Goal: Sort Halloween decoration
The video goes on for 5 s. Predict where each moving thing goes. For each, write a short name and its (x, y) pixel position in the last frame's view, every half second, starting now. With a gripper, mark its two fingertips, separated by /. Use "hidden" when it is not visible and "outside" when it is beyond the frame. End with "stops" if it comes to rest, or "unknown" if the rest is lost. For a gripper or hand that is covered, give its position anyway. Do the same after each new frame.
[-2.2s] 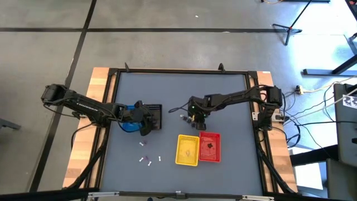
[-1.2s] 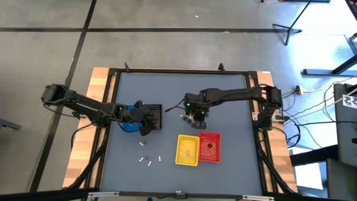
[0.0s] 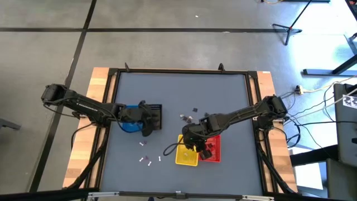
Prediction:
white toy bone: (141, 160) (141, 160) (141, 160) (141, 160) (141, 160) (141, 160) (142, 160) (142, 160) (144, 159) (144, 155) (140, 134)
robot's left gripper: (159, 117)/(159, 121) (157, 133)/(157, 137) (147, 153)/(145, 157) (139, 161)/(138, 165) (142, 157)/(141, 161) (142, 159)/(142, 163) (142, 158)/(142, 162) (143, 158)/(143, 159) (143, 159)/(143, 159) (144, 157)/(144, 157) (139, 131)/(139, 131)

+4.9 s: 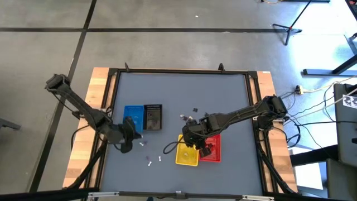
white toy bone: (142, 136) (134, 123) stops
robot's left gripper: (141, 137)/(141, 137) (133, 123)/(133, 123) (132, 120)/(133, 122) (132, 119)/(134, 122) (132, 119)/(134, 122) (132, 119)/(134, 122) (132, 118)/(134, 121) (132, 118)/(134, 121) (132, 118)/(134, 121) (133, 118)/(135, 121) (135, 118)/(137, 121)
robot's right gripper: (193, 146)/(191, 141) (198, 131)/(197, 127) (202, 120)/(202, 116) (207, 118)/(207, 114) (207, 117)/(207, 113) (207, 118)/(207, 113) (207, 117)/(207, 114) (207, 115)/(208, 114) (207, 114)/(207, 114) (201, 117)/(201, 117) (200, 133)/(200, 132)

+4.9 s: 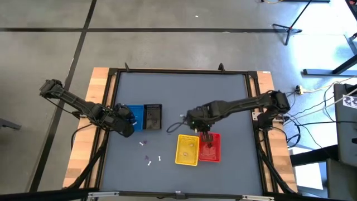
robot's left gripper: (135, 118)/(137, 121) (136, 118)/(137, 121) (135, 118)/(137, 121) (136, 118)/(137, 121) (147, 129)/(147, 132) (150, 152)/(148, 156) (147, 161)/(145, 164) (148, 158)/(146, 162) stops
robot's right gripper: (200, 129)/(200, 129) (207, 146)/(207, 145) (211, 149)/(211, 149) (211, 150)/(211, 148) (211, 149)/(210, 145) stops

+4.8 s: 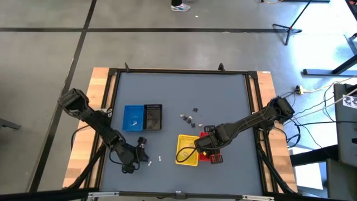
purple toy spider: (147, 159) (148, 159) (152, 152) hidden hidden hidden hidden hidden hidden hidden hidden
robot's left gripper: (148, 159)/(148, 161) (149, 160)/(148, 162) (154, 152)/(153, 154) (160, 132)/(160, 134) (161, 135)/(161, 136) (156, 143)/(155, 147) (153, 141)/(153, 146) stops

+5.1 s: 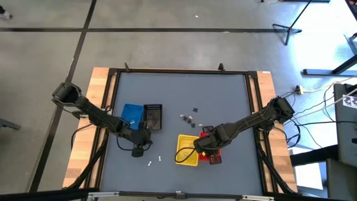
robot's left gripper: (152, 143)/(152, 143) (154, 140)/(154, 140) (155, 121)/(155, 121) (153, 116)/(153, 116) stops
robot's right gripper: (207, 151)/(207, 146) (208, 151)/(207, 146) (207, 143)/(207, 138) (201, 128)/(201, 124) (189, 120)/(189, 116) (190, 120)/(190, 116) (190, 120)/(191, 116) (190, 119)/(191, 115) (192, 120)/(192, 117) (192, 119)/(192, 119) (192, 120)/(192, 120)

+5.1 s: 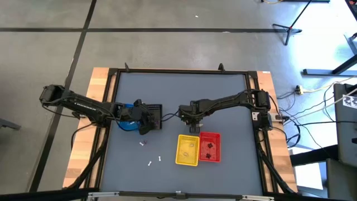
robot's right gripper: (192, 120)/(192, 120) (191, 120)/(191, 118) (189, 120)/(189, 116) (187, 120)/(187, 116) (188, 121)/(188, 118) (188, 121)/(188, 118) (189, 120)/(189, 118) (185, 123)/(185, 122) (184, 139)/(184, 138) stops

